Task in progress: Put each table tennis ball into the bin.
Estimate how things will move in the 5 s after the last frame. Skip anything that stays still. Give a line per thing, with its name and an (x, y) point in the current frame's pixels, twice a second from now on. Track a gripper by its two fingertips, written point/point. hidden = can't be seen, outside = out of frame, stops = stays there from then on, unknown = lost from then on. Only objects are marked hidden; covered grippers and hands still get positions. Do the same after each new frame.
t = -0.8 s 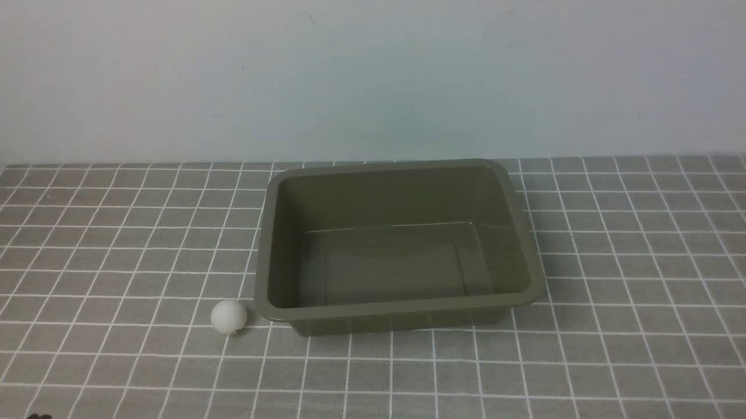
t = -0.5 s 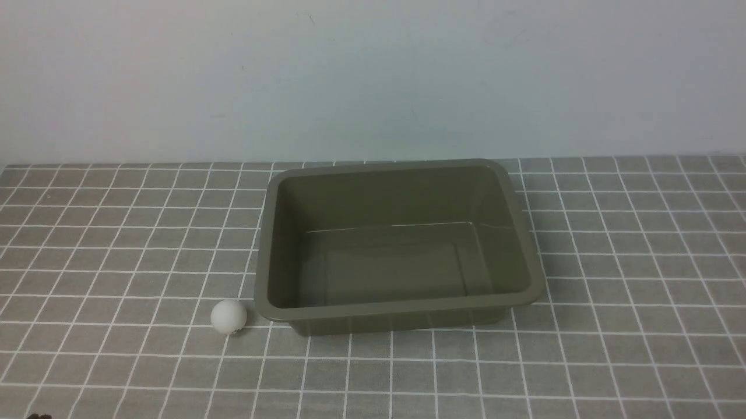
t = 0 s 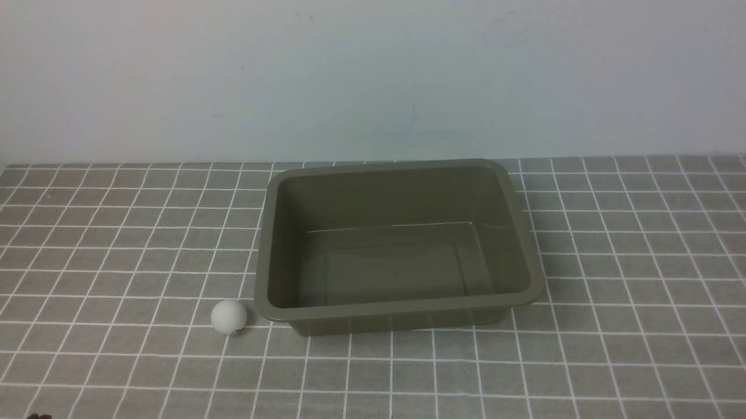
white table tennis ball: (228, 317) (228, 317) (228, 317) (228, 317) (223, 317) (218, 317) (271, 269) (332, 251) (378, 273) (407, 268) (424, 264)
robot's left gripper: outside (16, 372)/(16, 372) (66, 305)/(66, 305) (174, 315)/(174, 315) (204, 292)/(222, 295) (206, 313)/(241, 317) (224, 229)/(253, 234) (312, 225)/(354, 233) (215, 165)/(215, 165) (106, 281)/(106, 281) (53, 288)/(53, 288)

